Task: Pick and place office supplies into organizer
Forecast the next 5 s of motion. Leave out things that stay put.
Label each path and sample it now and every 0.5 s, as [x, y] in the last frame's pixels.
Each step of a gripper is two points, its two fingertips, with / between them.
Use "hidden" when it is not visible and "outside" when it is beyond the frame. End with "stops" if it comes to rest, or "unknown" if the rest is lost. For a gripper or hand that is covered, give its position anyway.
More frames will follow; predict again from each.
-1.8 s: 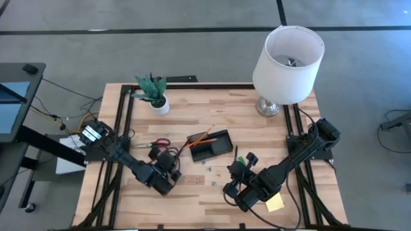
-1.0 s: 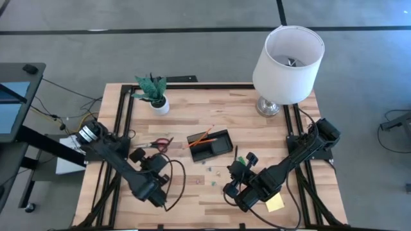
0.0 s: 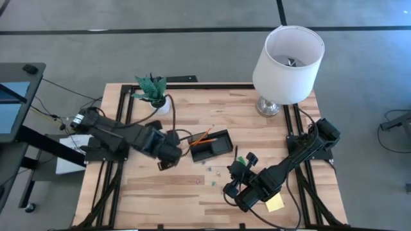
dark red pen: [184, 139] [190, 135] [196, 135] [199, 135] [202, 135] stops
orange pencil: [202, 142] [202, 142] [203, 142] [203, 142] [198, 140] [195, 139] stops
robot's left gripper: [165, 144]/[165, 145] [173, 141]/[173, 142] [178, 140]/[178, 141] [179, 144]/[179, 144] [182, 137]/[183, 139] [183, 138]/[183, 139] [183, 134]/[183, 135] [185, 132]/[186, 134] [187, 132]/[188, 136] [189, 122]/[191, 127] [193, 106]/[195, 111]
robot's right gripper: [228, 167]/[228, 167] [228, 167]/[228, 167] [228, 167]/[228, 167] [226, 168]/[226, 168] [225, 169]/[225, 169] [225, 169]/[225, 169] [225, 169]/[225, 169] [225, 169]/[225, 169] [225, 169]/[225, 169] [232, 172]/[232, 172] [230, 187]/[230, 187]

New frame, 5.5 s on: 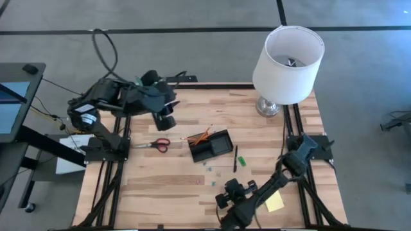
black pen: [236, 158] [236, 158] [236, 158] [236, 158] [236, 158] [236, 158] [234, 158] [233, 160] [234, 165] [235, 170] [235, 170]
robot's left gripper: [176, 95]/[178, 101] [172, 101]/[174, 108] [172, 101]/[174, 108] [172, 103]/[174, 110] [172, 104]/[174, 111] [173, 105]/[174, 112] [173, 106]/[174, 113] [173, 109]/[174, 116] stops
robot's right gripper: [233, 184]/[233, 184] [232, 183]/[232, 183] [230, 181]/[230, 181] [230, 180]/[234, 179] [231, 174]/[237, 174] [233, 168]/[238, 168] [233, 170]/[237, 170] [234, 170]/[235, 170] [235, 178]/[236, 178] stops

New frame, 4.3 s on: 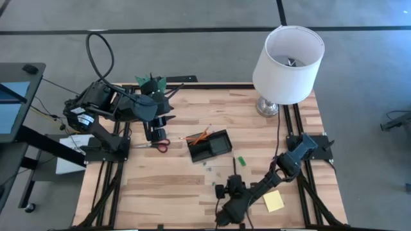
black pen: [235, 170] [235, 170] [235, 170] [235, 170] [236, 170] [235, 169] [228, 171] [219, 170] [210, 166] hidden hidden
robot's right gripper: [235, 180]/[236, 180] [235, 180]/[236, 180] [231, 180]/[236, 179] [232, 177]/[237, 176] [235, 175]/[239, 174] [236, 173]/[236, 173] [232, 179]/[233, 178] [214, 178]/[215, 178] [209, 163]/[210, 163] [211, 150]/[212, 149] [211, 146]/[212, 145]

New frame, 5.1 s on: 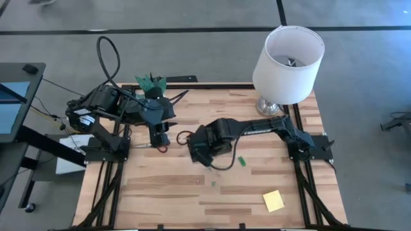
robot's left gripper: [175, 117]/[176, 123] [175, 117]/[176, 123] [175, 117]/[176, 124] [175, 117]/[176, 124] [175, 118]/[176, 125] [175, 118]/[176, 124] [175, 117]/[176, 124] [160, 107]/[163, 114] [148, 129]/[151, 135] [152, 146]/[154, 151] [153, 145]/[156, 150]
robot's right gripper: [212, 147]/[212, 146] [211, 144]/[212, 143] [211, 140]/[211, 140] [210, 140]/[211, 140] [210, 142]/[211, 142] [205, 141]/[207, 138] [205, 139]/[208, 135] [222, 137]/[224, 131] [226, 180]/[229, 174] [230, 183]/[233, 178] [249, 152]/[251, 148]

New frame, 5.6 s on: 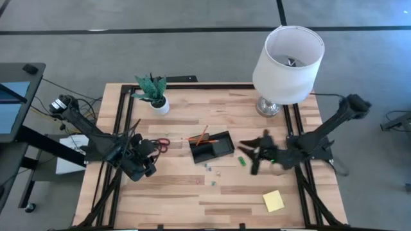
red-handled scissors: [154, 145] [154, 145] [154, 145] [154, 145] [154, 145] [154, 144] [155, 144] [158, 144] [160, 144] [162, 145] [164, 146]
robot's left gripper: [156, 150]/[159, 155] [158, 150]/[159, 155] [163, 152]/[165, 157] [162, 144]/[166, 151] [163, 145]/[168, 150] [165, 145]/[168, 147] [168, 146]/[171, 149] [167, 145]/[171, 149] [169, 144]/[170, 144] [179, 149]/[179, 149] [176, 151]/[177, 153]
robot's right gripper: [238, 147]/[240, 142] [253, 149]/[254, 145] [249, 156]/[250, 152] stops

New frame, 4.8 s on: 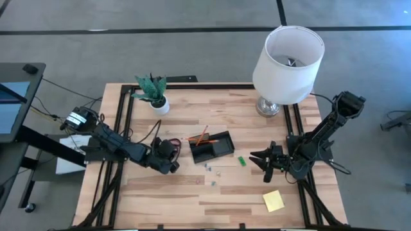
robot's left gripper: [177, 151]/[177, 152] [175, 150]/[178, 155] [175, 143]/[178, 147] [175, 139]/[177, 143] [175, 136]/[178, 142] [177, 137]/[181, 143] [180, 141]/[182, 144] [177, 141]/[180, 147] [173, 141]/[177, 147] [173, 141]/[177, 146] [176, 145]/[177, 146]

